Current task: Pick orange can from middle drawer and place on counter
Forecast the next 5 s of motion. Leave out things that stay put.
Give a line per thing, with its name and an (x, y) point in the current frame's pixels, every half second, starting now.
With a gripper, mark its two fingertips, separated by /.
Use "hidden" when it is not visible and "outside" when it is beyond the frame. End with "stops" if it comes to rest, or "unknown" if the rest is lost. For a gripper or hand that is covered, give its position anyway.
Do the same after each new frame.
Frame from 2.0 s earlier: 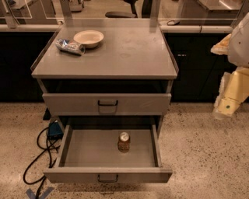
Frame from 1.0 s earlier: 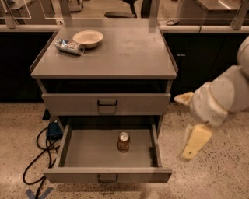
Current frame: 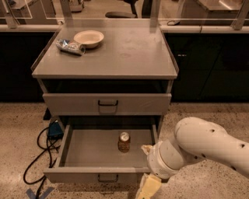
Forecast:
robot gripper with yellow fingers: (142, 147)/(139, 197) (136, 133)/(133, 186) (130, 110)/(124, 164) (127, 108)/(122, 162) (121, 107)/(116, 158) (116, 113)/(108, 158) (115, 115)/(106, 159) (114, 117)/(105, 158) (114, 118)/(104, 157) (115, 121)/(105, 157) (120, 124)/(108, 157)

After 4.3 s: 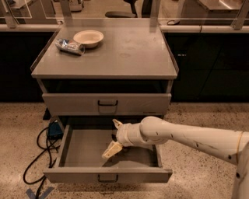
orange can: (124, 142) (124, 142) (124, 142) (124, 142) (124, 142) (123, 143) (123, 143) (122, 143) (126, 140) (137, 136) (144, 134)
robot gripper with yellow fingers: (113, 120)/(103, 157) (118, 123)/(107, 157) (121, 124)/(108, 157) (124, 125)/(111, 154) (126, 126)/(112, 153) (125, 128)/(113, 151) (121, 132)/(113, 146) (119, 132)/(113, 145) (123, 128)/(116, 141) (134, 123)/(126, 135) (141, 120)/(132, 132)

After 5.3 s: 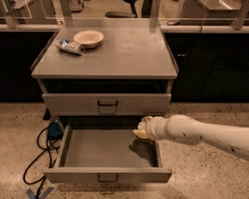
orange can: (145, 133) (149, 117) (150, 108) (151, 91) (150, 85) (145, 73) (139, 62) (139, 61) (141, 58) (142, 56) (141, 55)
robot gripper with yellow fingers: (142, 119)/(133, 131) (145, 104)/(136, 116) (146, 94)/(137, 107) (146, 75)/(137, 90) (144, 69)/(136, 84) (134, 55)/(125, 71) (123, 45)/(116, 59) (123, 45)/(117, 58) (124, 44)/(119, 56) (125, 43)/(120, 53) (124, 44)/(119, 52)

